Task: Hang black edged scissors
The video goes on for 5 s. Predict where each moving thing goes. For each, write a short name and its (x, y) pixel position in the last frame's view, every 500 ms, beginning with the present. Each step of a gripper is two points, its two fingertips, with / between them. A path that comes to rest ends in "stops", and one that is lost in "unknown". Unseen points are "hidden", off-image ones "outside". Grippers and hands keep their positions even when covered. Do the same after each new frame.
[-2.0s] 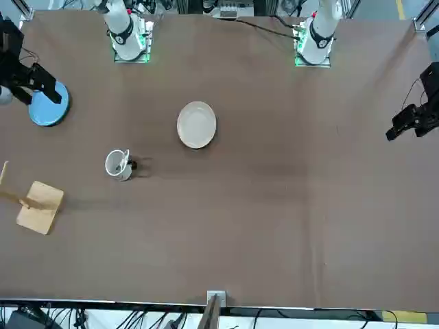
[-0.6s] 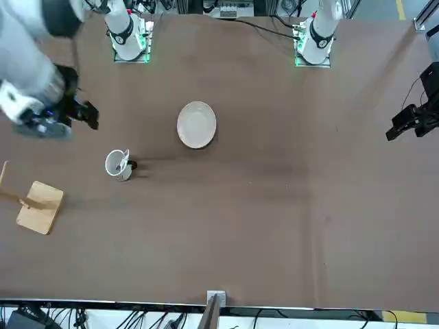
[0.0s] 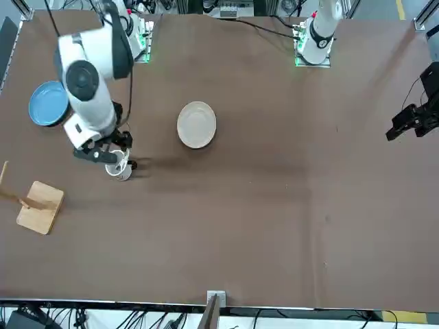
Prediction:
white-handled scissors with black blades: (123, 164) (123, 164) (123, 164) (123, 164) (123, 164) (123, 164) (118, 162) (109, 160) (99, 157) (84, 159) (67, 163)
left gripper: (127, 149)/(105, 151) (135, 157)/(117, 156) (141, 160)/(125, 158) (140, 162)/(126, 159) (137, 162)/(127, 160) (134, 162)/(127, 161) (126, 160)/(121, 159) (114, 156)/(109, 155) (102, 152)/(97, 151) (86, 154)/(81, 154) (68, 158)/(65, 159)

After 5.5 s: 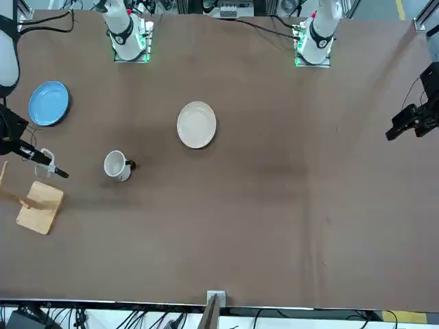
white-handled scissors with black blades: (50, 167) (43, 168) (27, 178) (19, 189) (15, 197) (12, 195) (8, 193) (4, 190) (3, 186) (3, 191) (3, 192)
left gripper: (51, 161)/(48, 164) (44, 162)/(41, 166) (27, 171)/(23, 175) (14, 181)/(11, 186) (8, 189)/(5, 194) outside outside outside outside outside outside

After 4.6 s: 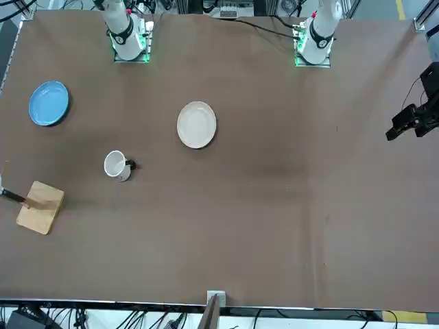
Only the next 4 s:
left gripper: outside outside outside (33, 159)/(11, 160) (52, 142)/(25, 140) (64, 122)/(34, 121) (73, 98)/(44, 97) (73, 81)/(45, 81) (70, 78)/(42, 77)

